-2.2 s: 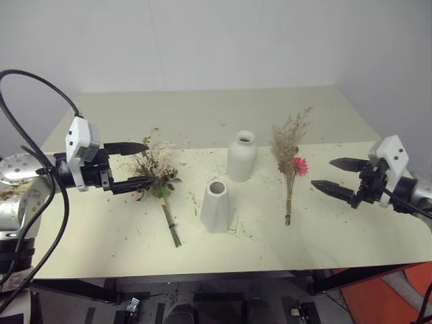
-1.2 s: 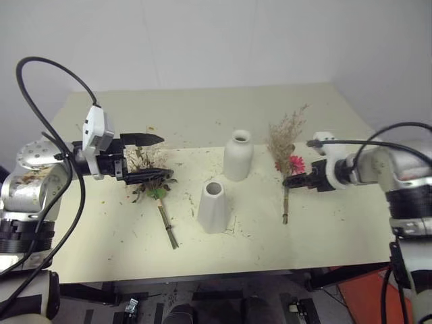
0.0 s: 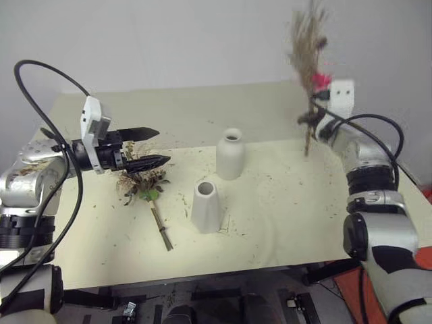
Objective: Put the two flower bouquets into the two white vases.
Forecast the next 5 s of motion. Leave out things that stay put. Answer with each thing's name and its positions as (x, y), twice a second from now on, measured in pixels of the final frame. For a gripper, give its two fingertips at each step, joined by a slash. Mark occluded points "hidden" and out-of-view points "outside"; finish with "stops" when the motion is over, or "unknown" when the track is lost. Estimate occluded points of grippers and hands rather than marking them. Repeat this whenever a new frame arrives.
dried bouquet with bright pink flower: (310, 72) (279, 32) (245, 36) (232, 48) (232, 65) (229, 78) (224, 81) (227, 81) (232, 81) (233, 81) (236, 81)
cream bouquet with green leaves: (146, 188) (145, 188) (144, 188) (144, 188) (144, 188) (144, 188) (144, 188) (147, 187) (151, 185) (153, 184) (155, 184)
left gripper: (160, 132)/(171, 158) (147, 132)/(160, 157) (139, 135)/(152, 161) (139, 136)/(151, 162) (139, 135)/(151, 162) (139, 135)/(151, 161) (139, 139)/(152, 165) (135, 163)/(150, 184) (131, 195)/(147, 207) (133, 199)/(143, 206) (130, 179)/(135, 187)
right gripper: (302, 117)/(298, 121) (267, 69)/(263, 69) (236, 73)/(231, 73) (227, 85)/(222, 85) (227, 103)/(222, 104) (231, 118)/(218, 123) (242, 122)/(221, 132) (249, 124)/(230, 137) (253, 124)/(239, 145) (252, 130)/(244, 157) (252, 137)/(247, 165)

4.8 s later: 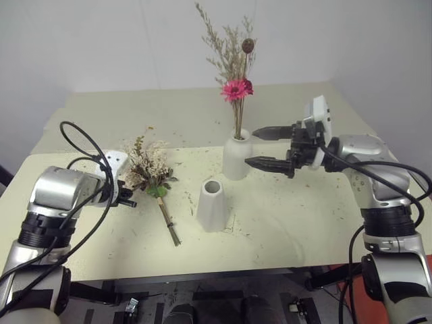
cream bouquet with green leaves: (155, 184) (155, 184) (155, 184) (156, 184) (155, 184) (161, 182) (172, 137) (194, 75) (215, 80) (221, 93) (231, 99)
left gripper: (128, 191)/(135, 200) (132, 162)/(134, 166) (139, 172)/(144, 177) (148, 185)/(155, 193) (160, 197)/(165, 205) (154, 199)/(158, 203) (168, 162)/(171, 166) (200, 112)/(205, 115) (218, 122)/(223, 126) (219, 141)/(225, 146) (221, 150)/(231, 161)
right gripper: (251, 134)/(244, 161) (254, 143)/(251, 171) (255, 148)/(252, 176) (253, 152)/(251, 180) (253, 154)/(250, 182) (255, 153)/(251, 181) (257, 153)/(254, 181) (260, 153)/(257, 181) (263, 153)/(260, 182) stops

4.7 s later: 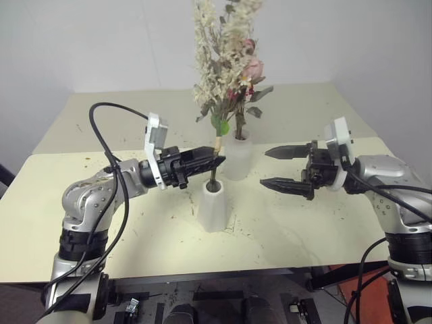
cream bouquet with green leaves: (225, 100) (234, 99) (242, 99) (242, 98) (248, 100) (253, 101) (258, 102) (266, 104) (271, 106) (259, 103) (235, 107)
left gripper: (217, 148)/(226, 158) (223, 151)/(234, 164) (229, 153)/(241, 169) (225, 150)/(231, 169) (225, 154)/(232, 174) (234, 156)/(239, 176) (243, 158)/(246, 178) (239, 152)/(238, 172) (222, 151)/(220, 170) (203, 151)/(206, 169) (188, 154)/(188, 178)
right gripper: (264, 153)/(259, 181) (263, 153)/(259, 181) (263, 153)/(258, 181) (263, 155)/(258, 182) (262, 153)/(257, 179) (262, 152)/(256, 179) (261, 153)/(255, 179) (262, 156)/(255, 181) (254, 148)/(247, 173) (237, 138)/(228, 163) (225, 138)/(216, 168)

